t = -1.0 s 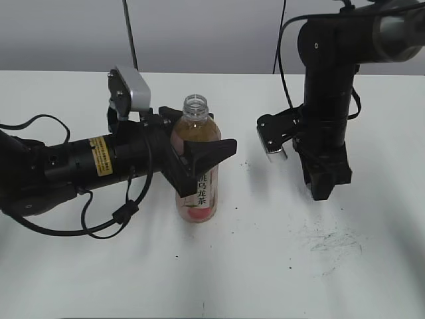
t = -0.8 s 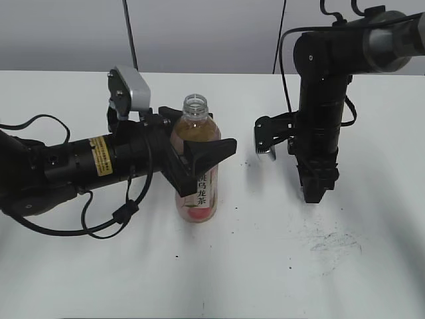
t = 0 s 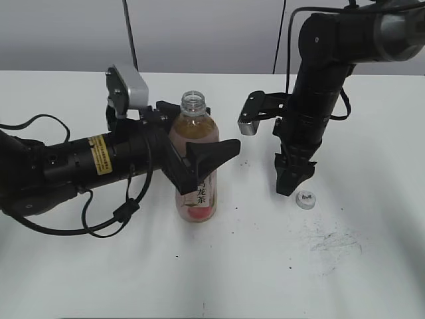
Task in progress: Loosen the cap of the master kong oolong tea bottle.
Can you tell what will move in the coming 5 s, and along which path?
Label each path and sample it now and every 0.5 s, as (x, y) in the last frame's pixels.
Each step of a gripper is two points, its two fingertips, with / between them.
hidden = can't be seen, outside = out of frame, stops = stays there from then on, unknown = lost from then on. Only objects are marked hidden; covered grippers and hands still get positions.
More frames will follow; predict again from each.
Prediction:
robot's left gripper: (216, 118)/(234, 142) (208, 107)/(229, 127) (203, 74)/(227, 94) (180, 12)/(210, 35) (66, 18)/(107, 36) outside outside stops
robot's right gripper: (283, 190)/(284, 166) (273, 175)/(279, 152) (273, 175)/(280, 153) (274, 167)/(282, 145) (291, 152)/(308, 132) (321, 95)/(349, 77) outside outside outside stops

